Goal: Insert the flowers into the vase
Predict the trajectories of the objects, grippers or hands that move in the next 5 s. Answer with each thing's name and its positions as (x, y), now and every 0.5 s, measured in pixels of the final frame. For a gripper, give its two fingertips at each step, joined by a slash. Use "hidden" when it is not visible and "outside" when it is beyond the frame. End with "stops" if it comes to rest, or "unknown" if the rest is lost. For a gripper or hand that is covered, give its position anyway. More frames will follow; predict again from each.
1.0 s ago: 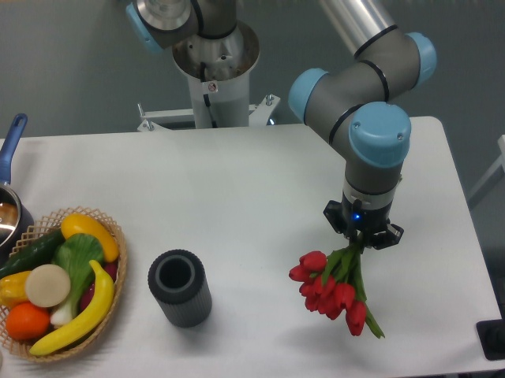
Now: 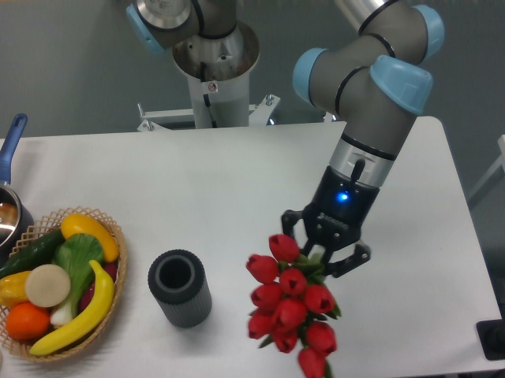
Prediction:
red tulip bouquet: (294, 302) (226, 280) (148, 247) (138, 230) (134, 222) (134, 231) (135, 248) (142, 259) (155, 267) (159, 270) (159, 270)
gripper: (306, 285)/(306, 285) (233, 285)/(233, 285) (161, 270)/(161, 270) (150, 260)/(148, 258) (143, 243)/(141, 241) (145, 258)/(143, 255) (150, 269)/(144, 258) (166, 286)/(149, 258) (190, 284)/(161, 241) (214, 276)/(182, 235) (273, 250)/(234, 216)

